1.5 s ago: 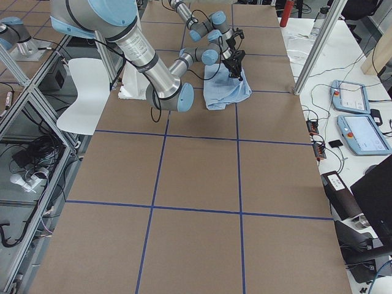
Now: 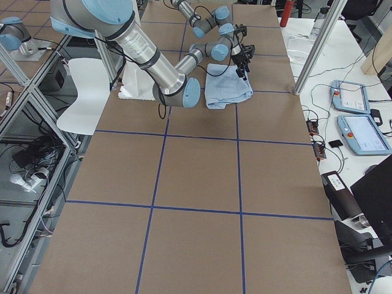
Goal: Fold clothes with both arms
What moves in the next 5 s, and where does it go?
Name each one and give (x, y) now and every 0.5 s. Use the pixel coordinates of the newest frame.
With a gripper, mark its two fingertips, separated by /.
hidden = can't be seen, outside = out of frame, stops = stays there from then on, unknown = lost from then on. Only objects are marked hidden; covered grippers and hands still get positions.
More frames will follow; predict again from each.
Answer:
robot's left gripper: (241, 57)/(240, 61) (227, 60)/(224, 66) (219, 64)/(216, 71) (214, 60)/(210, 68) (212, 59)/(208, 66) (214, 47)/(209, 53) (229, 23)/(223, 30) outside/(229, 6) outside outside outside
robot's right gripper: (248, 73)/(246, 80) (249, 71)/(246, 81) (249, 72)/(246, 81) (249, 73)/(245, 82) (247, 74)/(244, 84) (238, 78)/(235, 88) (238, 84)/(238, 95) (249, 114)/(255, 127) (233, 158)/(241, 175) (198, 187)/(202, 207) (197, 186)/(201, 207)

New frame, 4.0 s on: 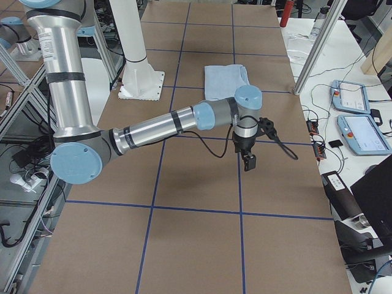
robot's right gripper: (237, 153)/(245, 170) (199, 186)/(203, 207) (197, 186)/(200, 207) (196, 183)/(199, 204) (197, 183)/(201, 204) (197, 182)/(201, 203) (198, 182)/(202, 203) (199, 187)/(203, 208) stops

